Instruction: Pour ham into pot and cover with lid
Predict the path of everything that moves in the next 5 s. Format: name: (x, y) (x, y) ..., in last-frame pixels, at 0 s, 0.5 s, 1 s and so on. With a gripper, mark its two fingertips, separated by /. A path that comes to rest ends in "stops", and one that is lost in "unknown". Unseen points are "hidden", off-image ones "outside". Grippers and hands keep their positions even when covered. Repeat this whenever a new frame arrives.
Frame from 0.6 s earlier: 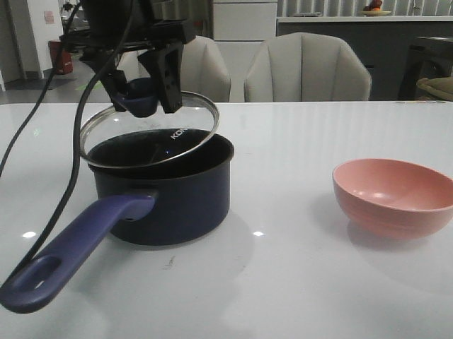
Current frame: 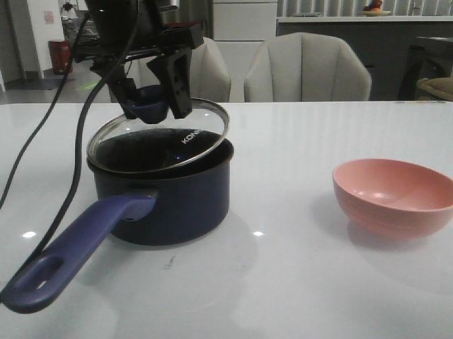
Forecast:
glass lid with blue knob: (158, 133) (157, 130) (155, 127) (157, 125) (154, 133) (155, 140) (157, 145) stops
black robot gripper: (132, 117)/(182, 116) (130, 113)/(181, 113) (128, 110)/(179, 109) (129, 107)/(181, 107) (127, 114)/(179, 115) (126, 99)/(178, 101) (125, 77)/(178, 80) outside outside outside outside

